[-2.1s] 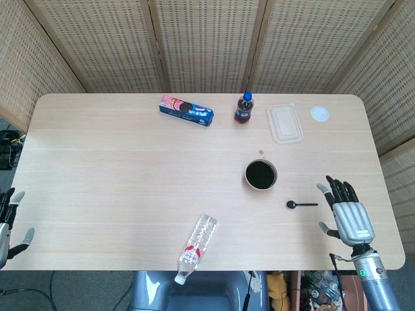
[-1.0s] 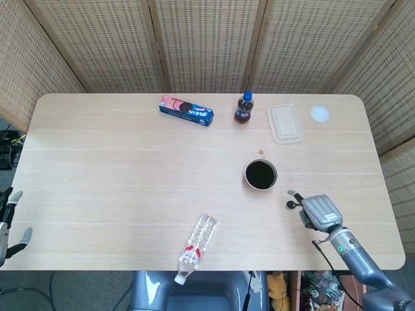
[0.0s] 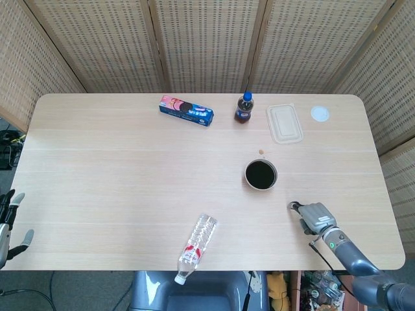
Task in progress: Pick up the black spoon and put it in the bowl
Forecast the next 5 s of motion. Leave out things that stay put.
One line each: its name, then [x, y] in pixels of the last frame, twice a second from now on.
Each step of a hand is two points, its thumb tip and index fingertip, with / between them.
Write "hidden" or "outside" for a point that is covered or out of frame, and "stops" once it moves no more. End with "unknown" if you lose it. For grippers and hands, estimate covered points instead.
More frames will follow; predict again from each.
black spoon: [303, 205] [303, 196] [302, 204] [302, 205] [302, 205] [299, 207] [287, 210] [287, 210] [287, 210] [289, 209] [300, 207]
right robot hand: [301, 219]/[289, 207] [299, 214]/[288, 201] [306, 210]/[297, 197] [314, 212]/[305, 200] [320, 218]/[311, 206] [314, 221]/[305, 209] [299, 219]/[289, 208] [294, 218]/[285, 209] [298, 216]/[287, 206] [305, 213]/[295, 203] [316, 213]/[307, 203]

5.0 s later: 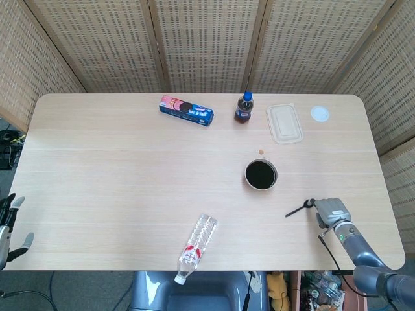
left robot hand: [32, 233]/[24, 197] [33, 233]/[25, 198] [29, 233]/[20, 197] [25, 233]/[16, 197] [24, 234]/[15, 198] [25, 235]/[16, 198] stops
right robot hand: [316, 213]/[307, 203] [311, 211]/[303, 197] [300, 215]/[295, 203] [293, 217]/[288, 206] [290, 217]/[286, 209] stops

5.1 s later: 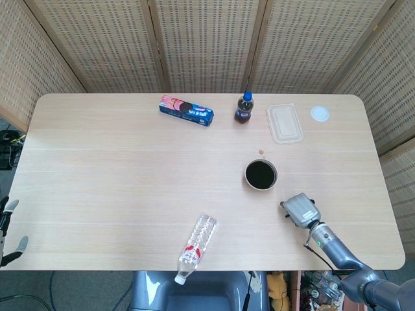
black spoon: [300, 208] [299, 206] [299, 207] [299, 207] [299, 205] [296, 197] [280, 187] [263, 179] [255, 176] [254, 178] [260, 175]
right robot hand: [289, 217]/[286, 211] [289, 217]/[286, 211] [290, 217]/[287, 211] [290, 217]/[287, 211] [290, 214]/[288, 209] [285, 204]/[283, 199] [271, 193]/[267, 187] [253, 184]/[250, 179] [246, 180]/[242, 174] [245, 181]/[242, 176] [250, 177]/[248, 173]

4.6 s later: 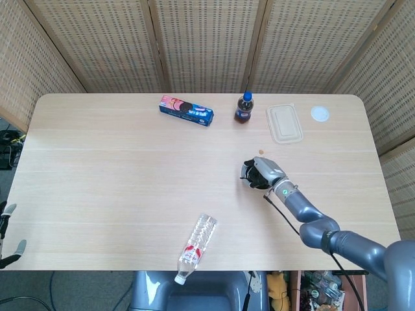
black spoon: [254, 178] [261, 174] [252, 174] [259, 173] [259, 174] [257, 175] [266, 173] [259, 176] stops
left robot hand: [25, 240]/[16, 205] [24, 241]/[15, 205] [23, 243]/[14, 207] [25, 242]/[16, 206] [26, 242]/[17, 207] [25, 243]/[16, 207] [26, 243]/[17, 207] [25, 243]/[16, 207] [23, 239]/[13, 203] [22, 235]/[11, 199] [23, 231]/[13, 195]
right robot hand: [245, 181]/[242, 176] [251, 176]/[250, 172] [243, 178]/[240, 172] [249, 176]/[247, 171] [250, 175]/[248, 171] [248, 177]/[245, 172] [256, 174]/[255, 170] [257, 173]/[256, 169] [266, 172]/[265, 158] [280, 174]/[280, 151] [308, 185]/[310, 159]

